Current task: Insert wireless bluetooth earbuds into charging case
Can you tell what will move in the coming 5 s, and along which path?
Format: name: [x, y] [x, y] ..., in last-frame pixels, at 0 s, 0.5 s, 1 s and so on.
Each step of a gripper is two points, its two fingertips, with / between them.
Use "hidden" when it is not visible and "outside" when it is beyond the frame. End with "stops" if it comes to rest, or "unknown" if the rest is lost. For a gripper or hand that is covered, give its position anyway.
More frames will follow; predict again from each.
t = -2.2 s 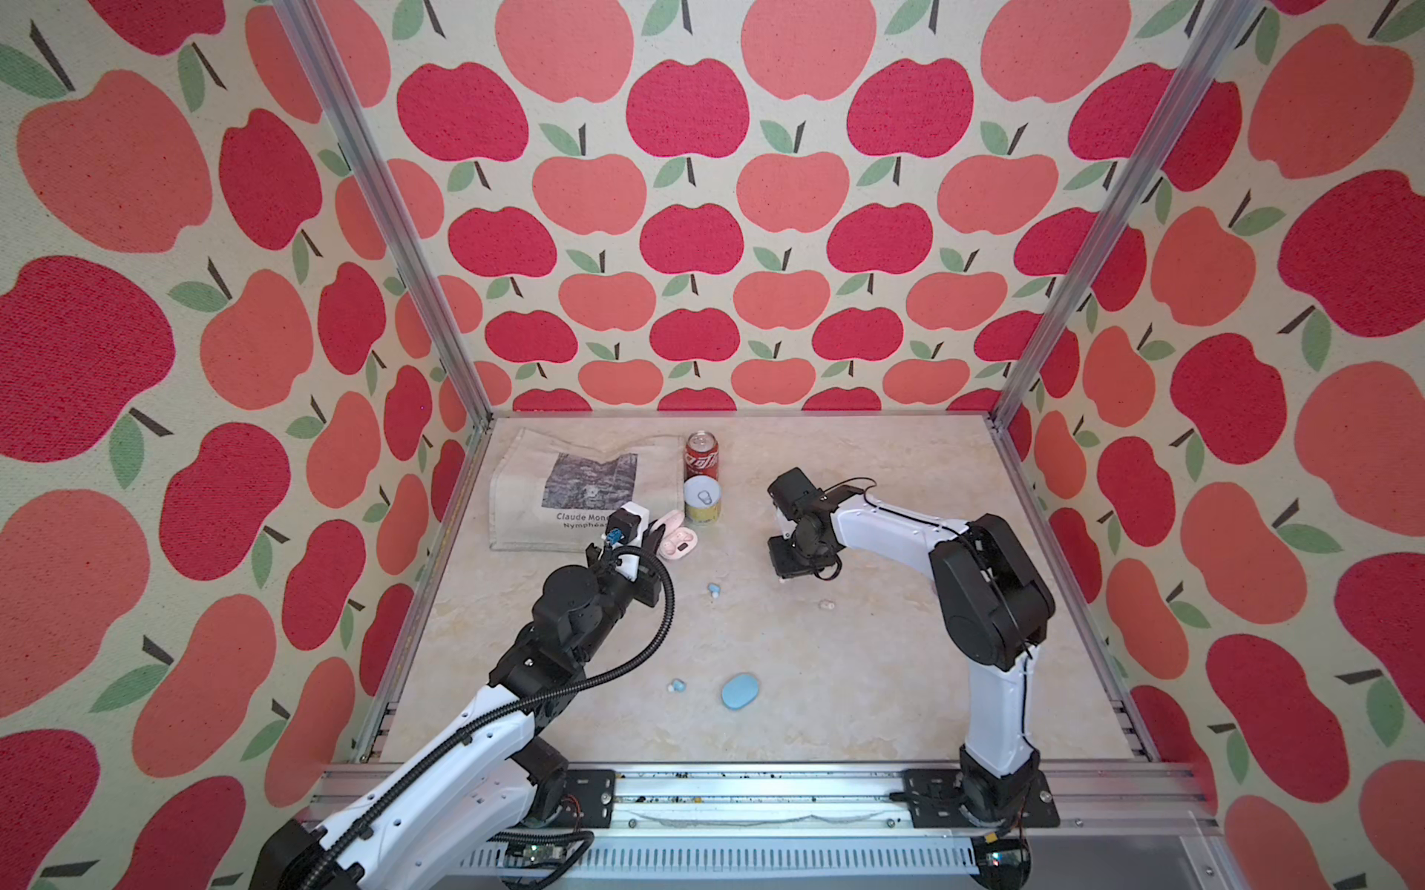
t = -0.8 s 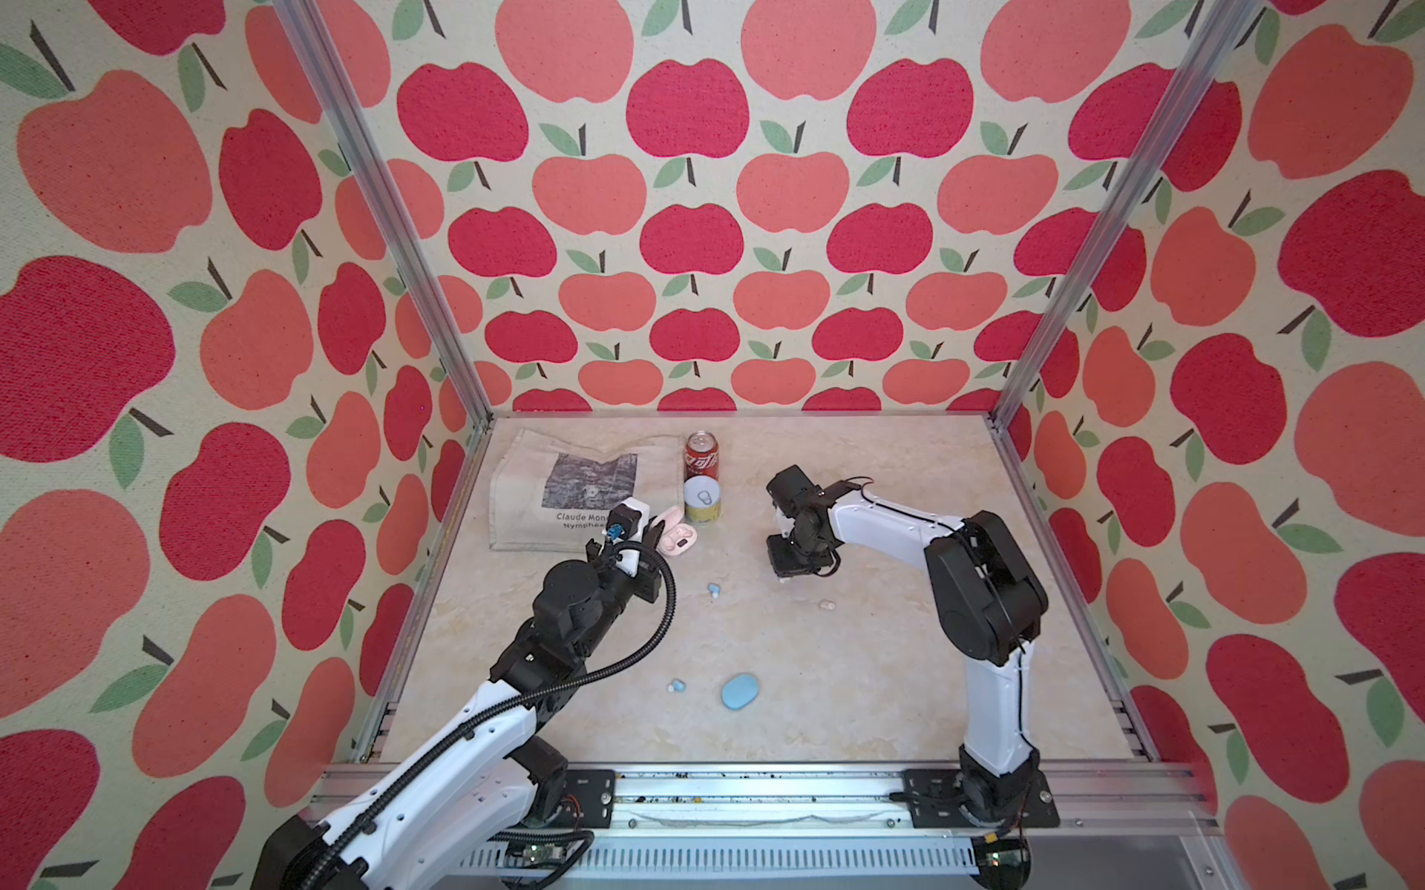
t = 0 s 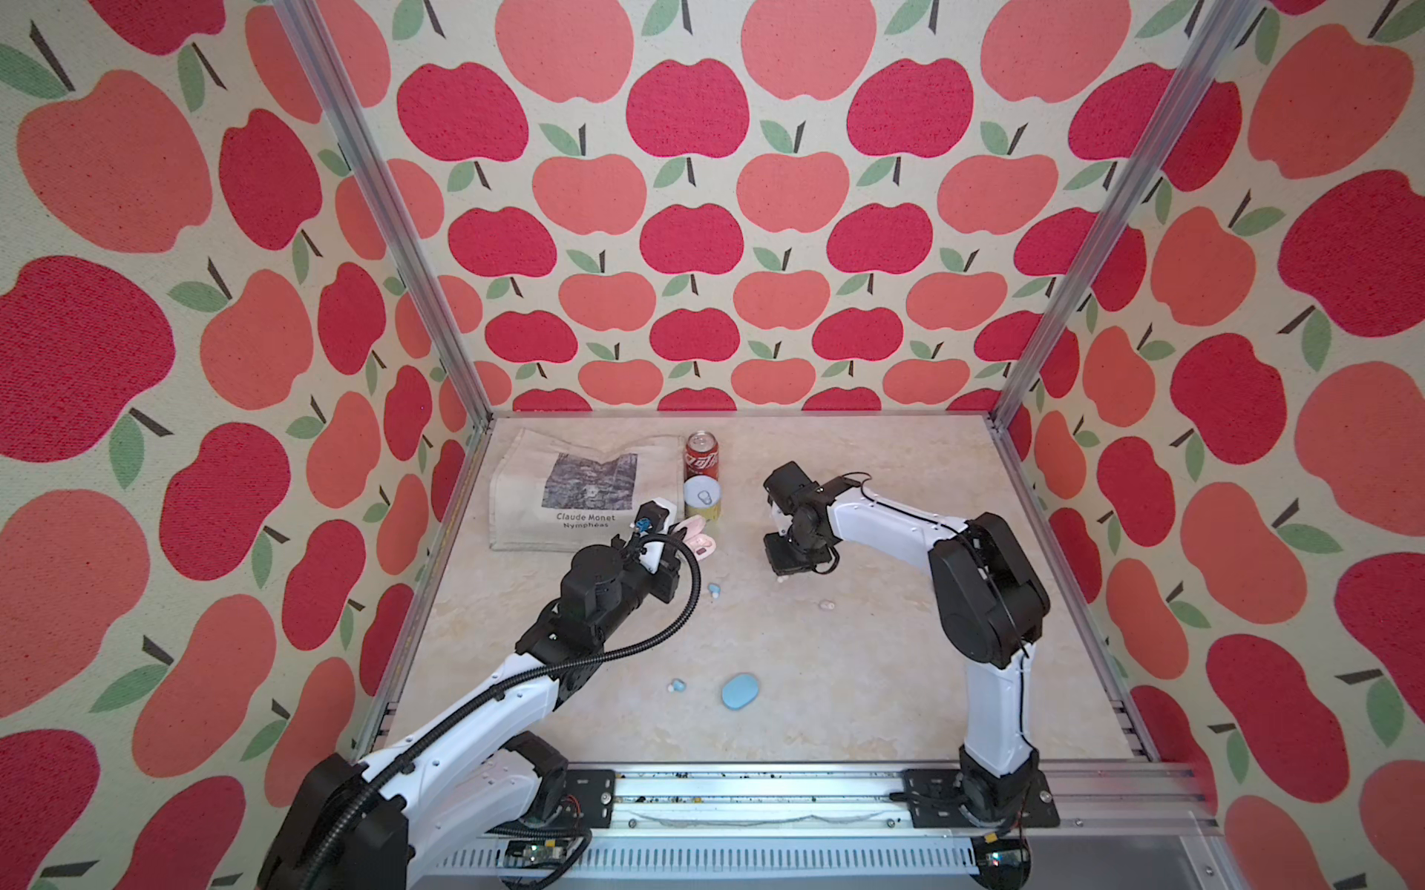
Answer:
pink charging case: [695, 538] [730, 529] [748, 527] [752, 524] [753, 521] [735, 522] [732, 524] [732, 525] [731, 524] [735, 526] [757, 536]
pink earbud: [781, 576] [783, 535] [768, 522] hidden hidden hidden hidden hidden hidden hidden hidden
pink earbud: [826, 603] [826, 603] [826, 603] [826, 603] [826, 603] [826, 603] [826, 603] hidden hidden hidden [797, 529]
robot's left gripper: [679, 527]/[684, 530] [719, 521]/[724, 525] [745, 511]/[749, 514] [751, 505]/[755, 509] [748, 503]/[752, 506] [727, 509]/[731, 512] [720, 509]/[725, 512] [715, 512]/[720, 515] [715, 512]/[720, 516] [716, 513]/[721, 516] [744, 523]/[748, 526]
robot's right gripper: [779, 570]/[785, 569] [784, 518]/[790, 517] [766, 517]/[772, 517] [755, 517]/[759, 516] [754, 515]/[763, 514] [781, 521]/[797, 520] [810, 568]/[830, 565] [814, 608]/[825, 592] [820, 615]/[828, 601] [819, 609]/[823, 603] [797, 522]/[802, 520]

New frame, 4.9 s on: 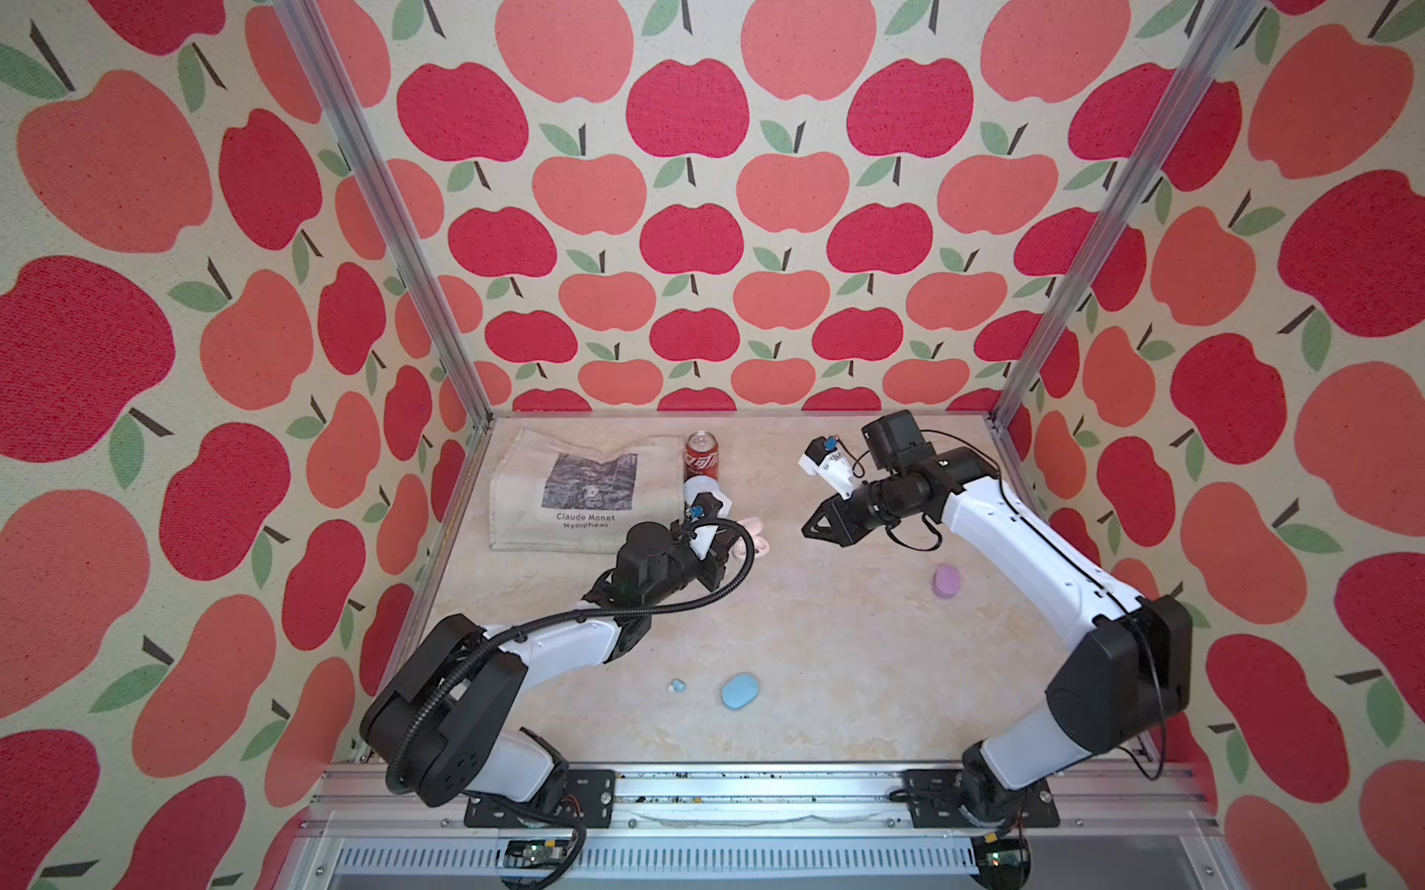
pink charging case: [753, 538] [775, 525] [776, 522] [776, 520] [775, 518] [774, 518] [772, 516] [771, 513] [765, 514] [739, 499] [735, 507]
pink earbud: hidden [781, 534] [783, 531] [783, 529] [781, 527] [781, 527] hidden hidden [773, 518] [750, 504] [746, 511]
pink earbud: [802, 534] [777, 507] [773, 511] [770, 516] [768, 520] [768, 521] hidden hidden hidden hidden hidden
robot's left gripper: [738, 525]/[742, 529] [762, 511]/[766, 515] [767, 506]/[771, 510] [767, 503]/[770, 507] [765, 503]/[769, 507] [764, 502]/[768, 506] [763, 500]/[767, 504] [760, 498]/[764, 502] [751, 502]/[755, 505] [721, 488]/[726, 491] [719, 498]/[723, 501]
robot's right gripper: [804, 533]/[809, 530] [781, 505]/[784, 504] [773, 510]/[777, 508] [773, 514]/[779, 512] [773, 517]/[784, 513] [772, 516]/[784, 511] [761, 516]/[770, 512] [762, 510]/[766, 509] [778, 498]/[782, 497] [807, 540]/[812, 539] [820, 574]/[825, 572]

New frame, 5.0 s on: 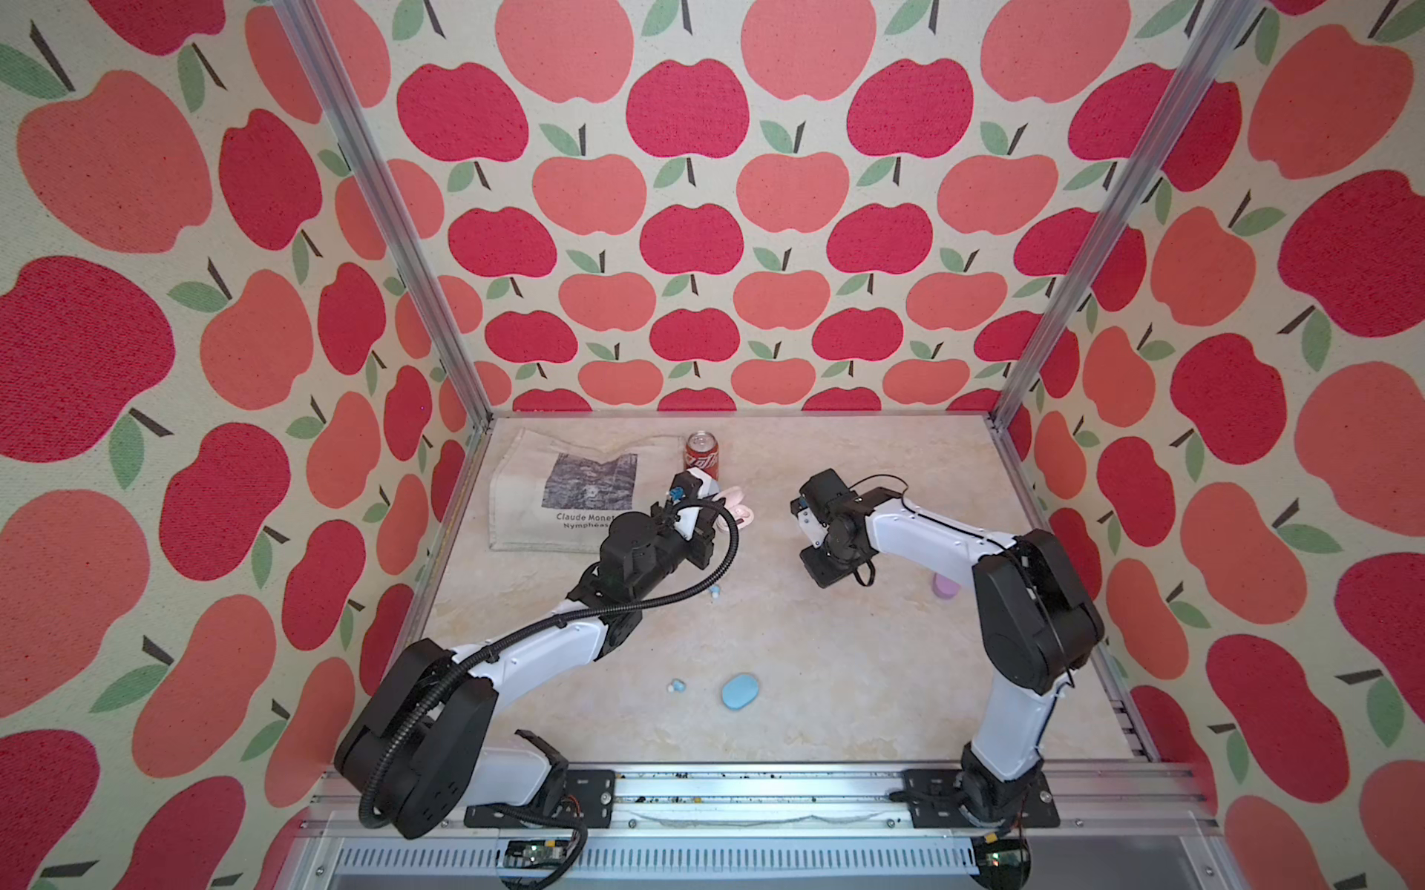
pink charging case: [735, 507] [730, 507] [721, 505] [716, 508] [710, 511] stops
pink earbud: [746, 512] [741, 511] [733, 510] [727, 512] [722, 515] stops
robot's left gripper: [719, 498]/[723, 500] [717, 497]/[721, 500] [705, 494]/[710, 497] [698, 495]/[702, 498] [694, 500]/[699, 503] [688, 502]/[693, 505] stops
robot's right gripper: [820, 575]/[824, 572] [806, 591]/[813, 578] [804, 550]/[826, 541] [812, 567]/[828, 591] [801, 571]/[807, 598] [811, 562]/[815, 588] [824, 559]/[828, 583] [827, 554]/[835, 577] [826, 559]/[848, 570] [811, 574]/[830, 577] [814, 579]/[828, 579]

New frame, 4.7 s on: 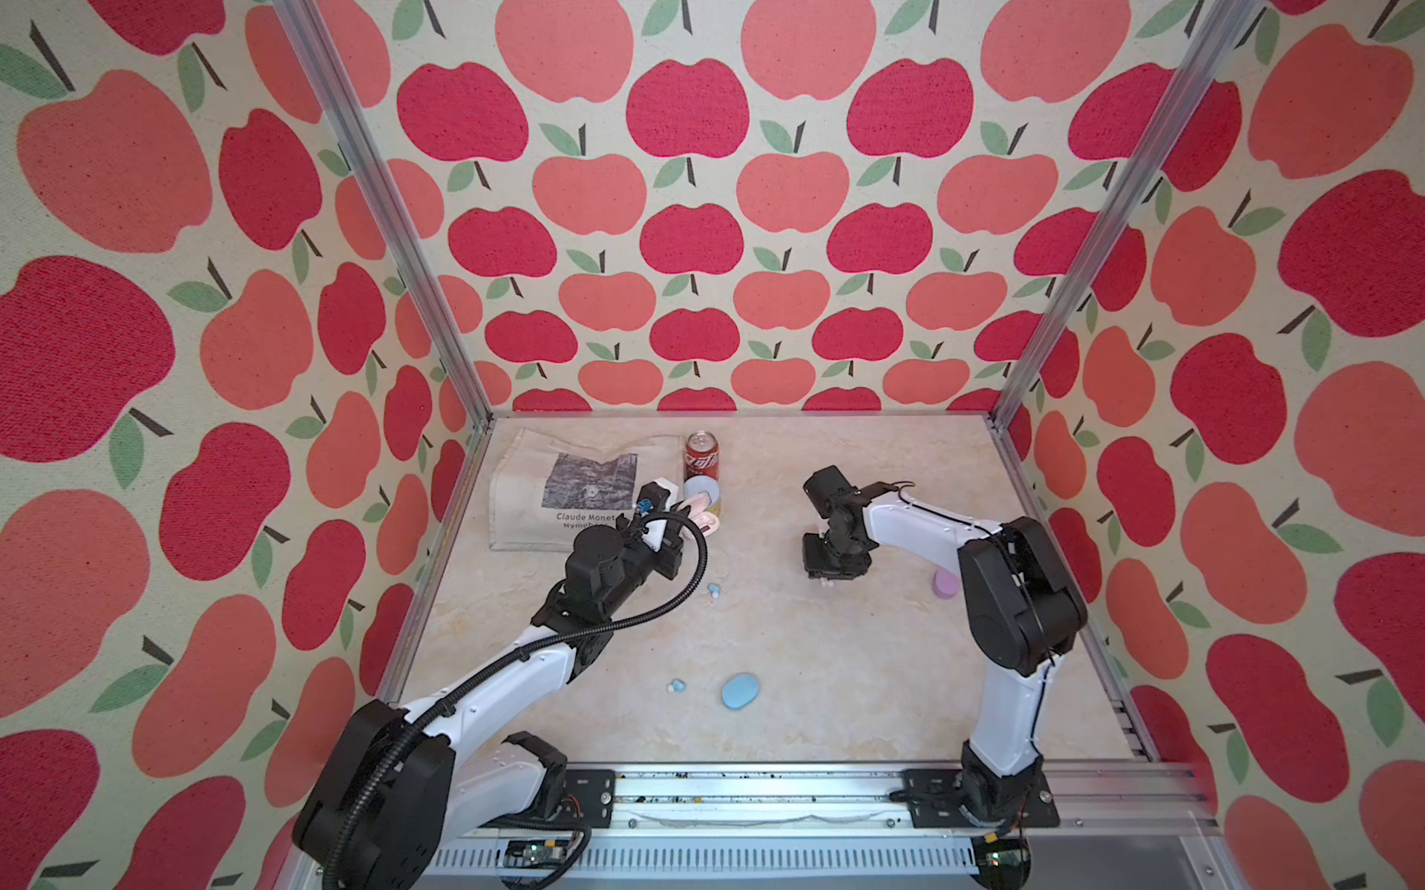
pink charging case: [701, 516] [701, 516] [715, 523] [750, 532] [762, 530] [764, 527] [766, 525] [780, 519] [805, 547] [835, 585] [840, 590]
pink earbud: [712, 521] [712, 521] [726, 530] [759, 541] [770, 538] [773, 536] [775, 534] [789, 528] [797, 534] hidden hidden
pink earbud: [824, 581] hidden hidden [775, 501] [762, 518] [764, 527] [766, 530] [774, 530] [781, 536] hidden hidden
robot's left gripper: [683, 505]/[688, 508] [684, 506]/[688, 509] [700, 509]/[705, 512] [741, 523]/[744, 527] [753, 511]/[757, 515] [758, 507]/[762, 511] [761, 508]/[763, 512] [771, 501]/[774, 506] [796, 520]/[799, 525] [844, 574]/[847, 579] [844, 569]/[851, 580]
robot's right gripper: [810, 575]/[827, 576] [818, 579]/[826, 579] [814, 559]/[820, 560] [784, 492]/[788, 493] [765, 516]/[768, 517] [767, 524]/[770, 523] [772, 525]/[778, 524] [792, 501]/[804, 500] [844, 475]/[861, 478] [877, 539]/[898, 549] [874, 556]/[894, 566]

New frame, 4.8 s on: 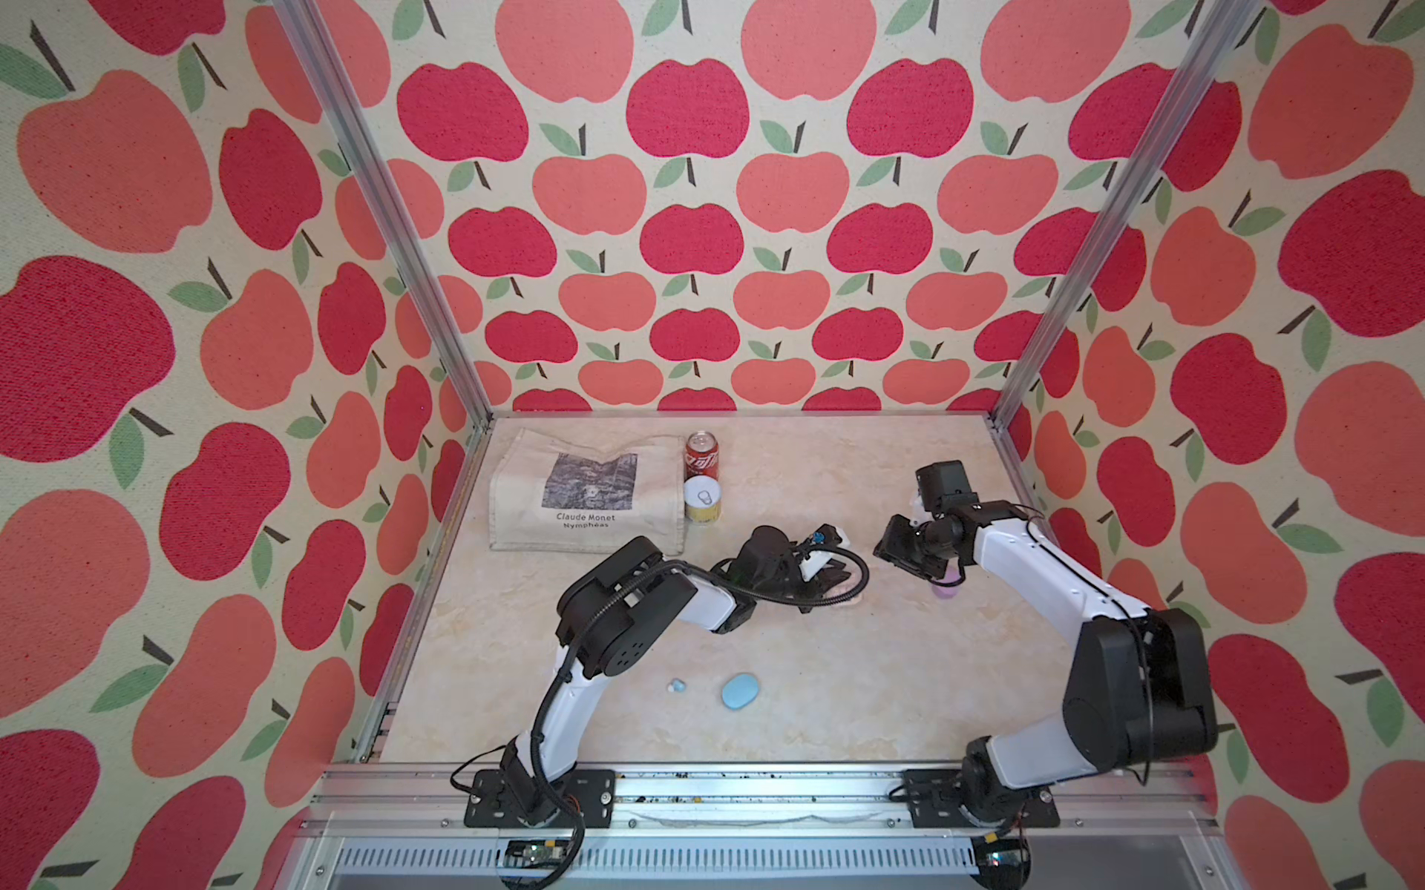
blue charging case: [739, 690] [739, 690] [739, 690] [739, 690] [739, 690] [739, 690] [738, 690] [737, 682] [749, 633] [781, 603] [786, 595]
robot's left gripper: [845, 567]/[850, 576] [825, 560]/[836, 579] [767, 518]/[797, 558] [704, 503]/[754, 543] [584, 543]/[640, 557] [569, 566]/[625, 572] [576, 568]/[634, 572] [571, 566]/[629, 571] [576, 562]/[635, 567] [649, 543]/[688, 531] [729, 571]/[757, 570]
robot's right gripper: [875, 551]/[896, 562] [866, 550]/[888, 560] [834, 558]/[861, 562] [844, 580]/[871, 581] [767, 661]/[784, 638] [739, 646]/[777, 637] [723, 664]/[759, 688] [722, 684]/[743, 703] [731, 658]/[752, 671] [778, 606]/[797, 595] [788, 620]/[800, 597]

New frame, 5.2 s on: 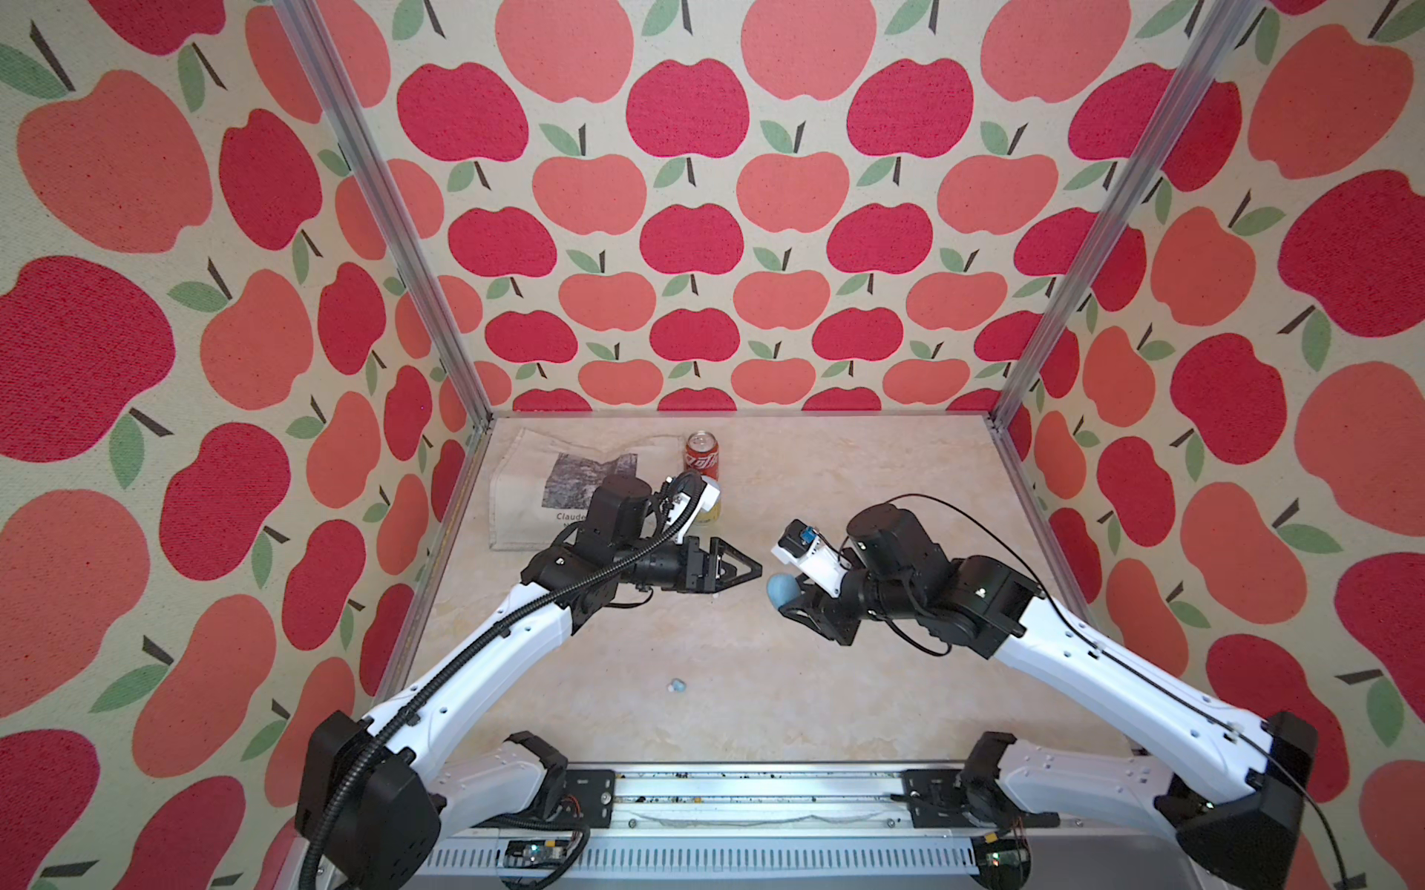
blue charging case: [784, 592] [775, 584] [779, 576] [775, 568] [766, 559] [764, 558] [768, 551] [768, 558] [765, 574] stops
robot's left gripper: [736, 573]/[760, 571] [751, 583]/[773, 580] [766, 580]/[776, 578] [760, 570]/[768, 566] [754, 564]/[761, 558] [754, 565]/[760, 559] [731, 550]/[743, 556] [734, 561]/[741, 600] [761, 569]/[763, 599] stops
robot's right gripper: [782, 610]/[793, 587] [771, 603]/[783, 580] [770, 595]/[783, 573] [765, 584]/[787, 555] [755, 577]/[772, 551] [757, 572]/[769, 556] [767, 560]/[776, 544] [769, 582]/[771, 567] stops

